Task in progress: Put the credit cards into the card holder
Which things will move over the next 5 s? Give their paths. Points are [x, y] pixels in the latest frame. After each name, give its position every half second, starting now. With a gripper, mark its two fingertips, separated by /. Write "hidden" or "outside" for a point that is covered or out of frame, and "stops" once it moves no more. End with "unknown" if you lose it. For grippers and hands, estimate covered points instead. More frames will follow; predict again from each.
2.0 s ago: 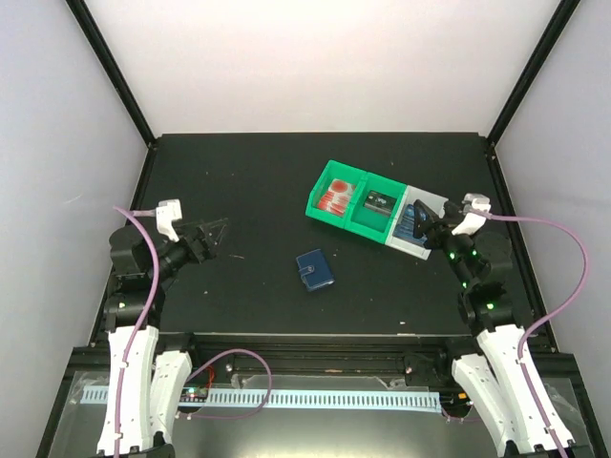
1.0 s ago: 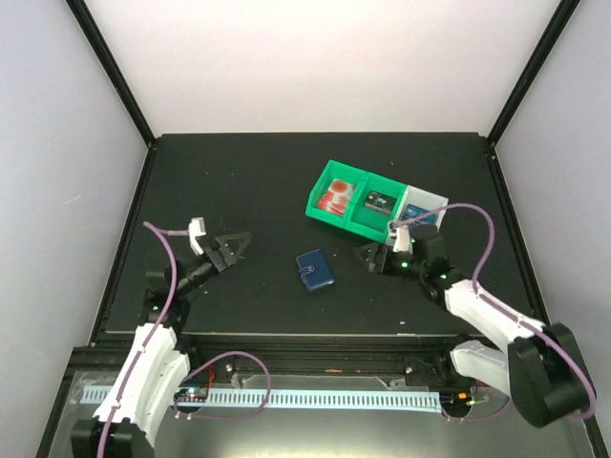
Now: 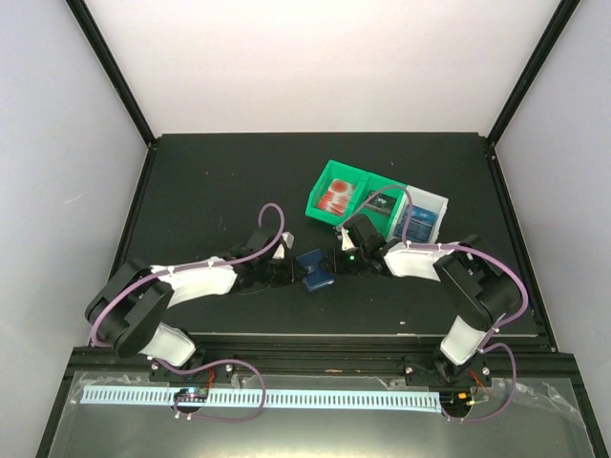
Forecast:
left gripper: [307, 269]/[305, 274] [305, 269]/[304, 274] [305, 269]/[304, 274] [313, 260]/[311, 266] [315, 262]/[313, 268] [315, 264]/[313, 270] [307, 266]/[306, 270] [302, 267]/[301, 273] [301, 269]/[300, 275] [294, 265]/[293, 270] [293, 263]/[292, 268]
right gripper: [322, 260]/[325, 271] [318, 263]/[323, 273] [322, 264]/[326, 274] [323, 261]/[325, 269] [323, 261]/[325, 268] [324, 263]/[326, 270] [325, 263]/[327, 270] [325, 261]/[327, 267] [321, 261]/[323, 269] [316, 264]/[318, 271] [302, 263]/[307, 278]

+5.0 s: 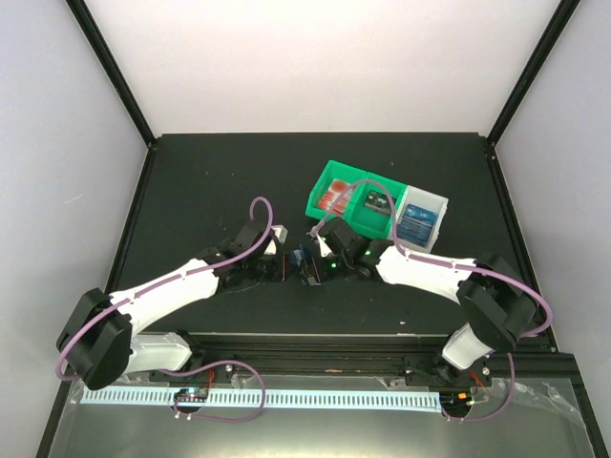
left gripper: [293, 263]/[292, 268] [292, 264]/[292, 269] [291, 264]/[291, 268] [291, 263]/[291, 268] [291, 263]/[291, 268] [291, 263]/[291, 268] [291, 263]/[291, 268] [291, 263]/[291, 268] [288, 267]/[288, 272] [277, 260]/[276, 273] [289, 263]/[287, 270]
right gripper: [301, 262]/[306, 279] [316, 259]/[321, 275] [320, 255]/[325, 271] [308, 257]/[316, 272] [307, 263]/[312, 280] [309, 261]/[315, 278] [316, 254]/[322, 270] [308, 257]/[314, 274] [298, 265]/[305, 282] [292, 268]/[299, 288] [291, 267]/[298, 286]

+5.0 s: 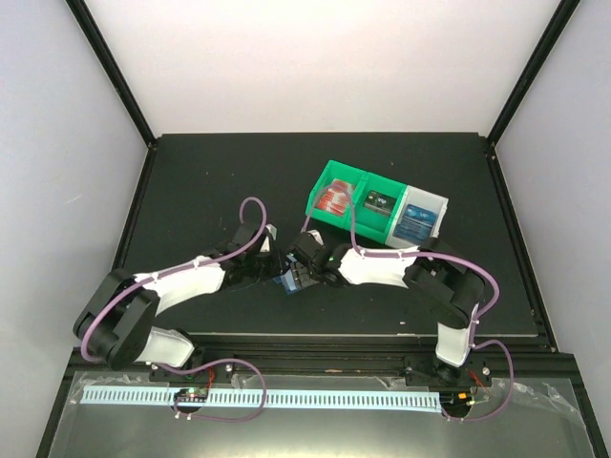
left gripper: [290, 263]/[288, 270] [294, 264]/[292, 270] [297, 265]/[295, 270] [299, 260]/[297, 265] [301, 254]/[299, 260] [306, 240]/[304, 246] [321, 220]/[319, 225] [327, 216]/[325, 221] stops
right gripper: [291, 267]/[298, 286] [309, 242]/[316, 261] [327, 216]/[334, 235] [345, 208]/[354, 224] [363, 200]/[374, 214] [370, 195]/[385, 207] [366, 199]/[382, 209] stops

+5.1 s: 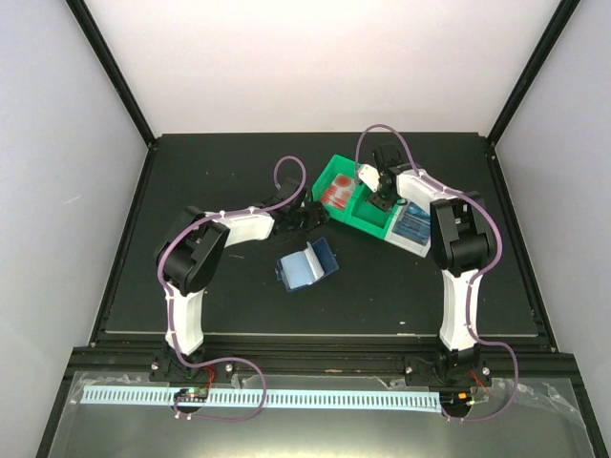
green and white card bins: [377, 205] [377, 205] [377, 205] [377, 205] [377, 208] [377, 214] stops
left gripper: [328, 216]/[327, 221] [329, 213]/[327, 220] [335, 200]/[334, 211] [337, 199]/[335, 210] [335, 203]/[333, 212] [331, 209]/[329, 215] stops

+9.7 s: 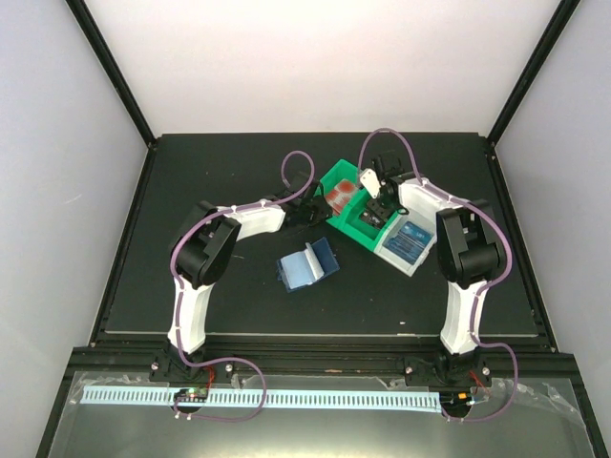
black credit card: [373, 218] [373, 218] [373, 219] [374, 219] [374, 219] [375, 219] [375, 219] [375, 218] [379, 198] [377, 187] [367, 194]
left gripper: [331, 211]/[328, 217] [331, 211]/[328, 217] [331, 211]/[328, 217] [331, 211]/[328, 217] [331, 211]/[328, 217] [331, 211]/[328, 217] [331, 211]/[328, 217] [331, 211]/[328, 217] [334, 208]/[332, 218] [339, 207]/[338, 217] [345, 206]/[343, 213]
right gripper: [368, 208]/[382, 219] [366, 209]/[380, 220] [365, 211]/[378, 223] [365, 212]/[378, 223] [365, 212]/[379, 223] [366, 212]/[378, 223] [367, 213]/[377, 223] [368, 215]/[376, 223] [373, 197]/[380, 203] [374, 184]/[379, 192] [370, 186]/[372, 196]

